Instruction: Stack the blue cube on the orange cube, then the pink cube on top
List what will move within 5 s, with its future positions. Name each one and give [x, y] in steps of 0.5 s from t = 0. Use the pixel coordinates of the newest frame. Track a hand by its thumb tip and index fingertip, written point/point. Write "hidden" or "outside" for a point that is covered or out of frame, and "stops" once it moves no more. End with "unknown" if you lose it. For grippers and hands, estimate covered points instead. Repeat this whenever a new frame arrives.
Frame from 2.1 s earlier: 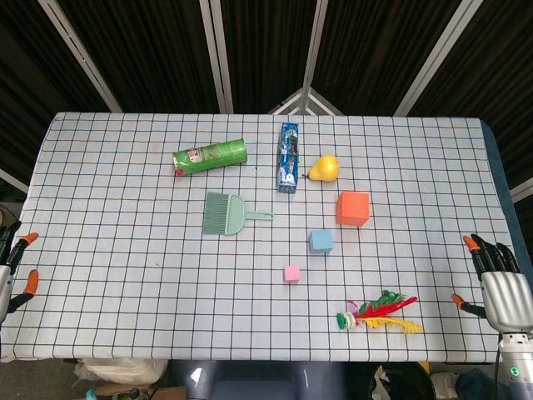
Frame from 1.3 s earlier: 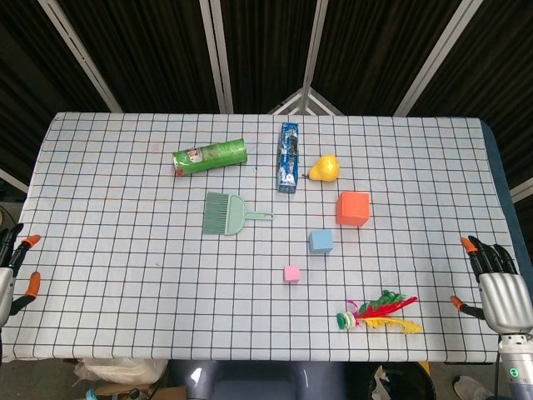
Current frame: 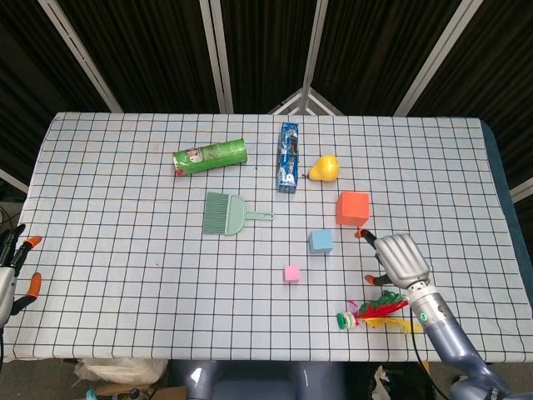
blue cube: [321, 242] [321, 242] [321, 242] [321, 242] [321, 242] [321, 241] [323, 240] [330, 230] [347, 211] [358, 201] [357, 198]
right robot hand: [366, 277]/[356, 236] [331, 269]/[323, 230] [316, 257]/[311, 222] [317, 258]/[311, 225] [316, 257]/[312, 227] [319, 253]/[315, 229] [323, 250]/[319, 227] [329, 240]/[327, 217] [345, 222]/[344, 198] [356, 212]/[355, 188] [356, 208]/[355, 186]

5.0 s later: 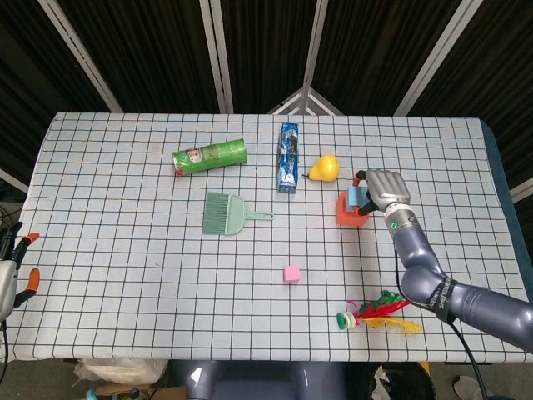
right robot hand: [356, 208]/[355, 186] [353, 210]/[353, 187] [357, 209]/[356, 188] [355, 208]/[355, 187] [356, 209]/[356, 187] [355, 209]/[355, 188] [356, 213]/[354, 175] [363, 222]/[360, 175] [379, 251]/[373, 209] [365, 283]/[355, 246] [348, 292]/[336, 257]

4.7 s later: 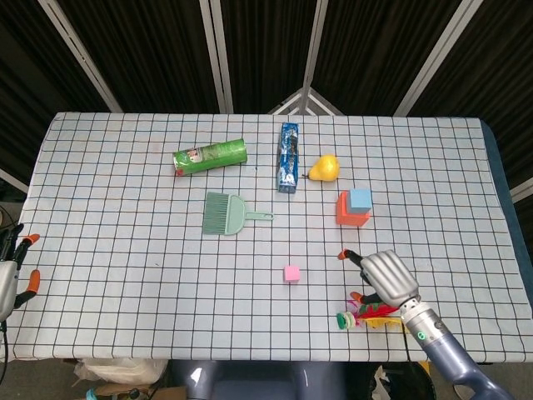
pink cube: [291, 273] [291, 273] [291, 273] [291, 273] [291, 273] [291, 273] [291, 273] [291, 273] [291, 274] [291, 276] [300, 266]
right robot hand: [351, 293]/[339, 258] [346, 291]/[335, 257] [325, 291]/[317, 259] [307, 290]/[302, 260] [301, 288]/[296, 260] [295, 288]/[290, 261] [293, 287]/[288, 261] [293, 286]/[288, 262] [291, 284]/[287, 265] [291, 284]/[286, 267] [299, 275]/[296, 258]

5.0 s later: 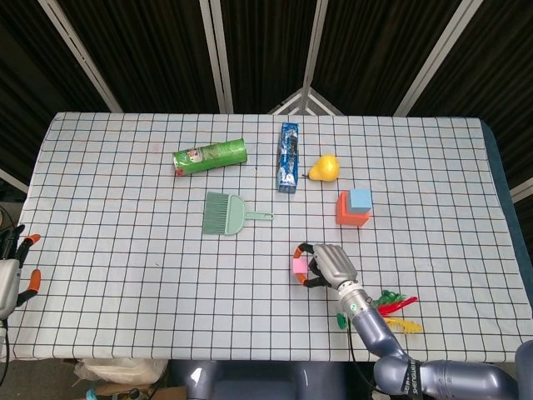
pink cube: [300, 266] [329, 235] [354, 206] [360, 188] [366, 189] [361, 194] stops
right robot hand: [299, 275]/[296, 258] [329, 245]/[325, 226] [354, 216]/[350, 197] [359, 197]/[356, 178] [366, 198]/[362, 180] [362, 202]/[359, 185] [363, 202]/[359, 185] [363, 202]/[360, 185] [365, 205]/[361, 176] [384, 224]/[380, 178] [417, 265]/[413, 215]

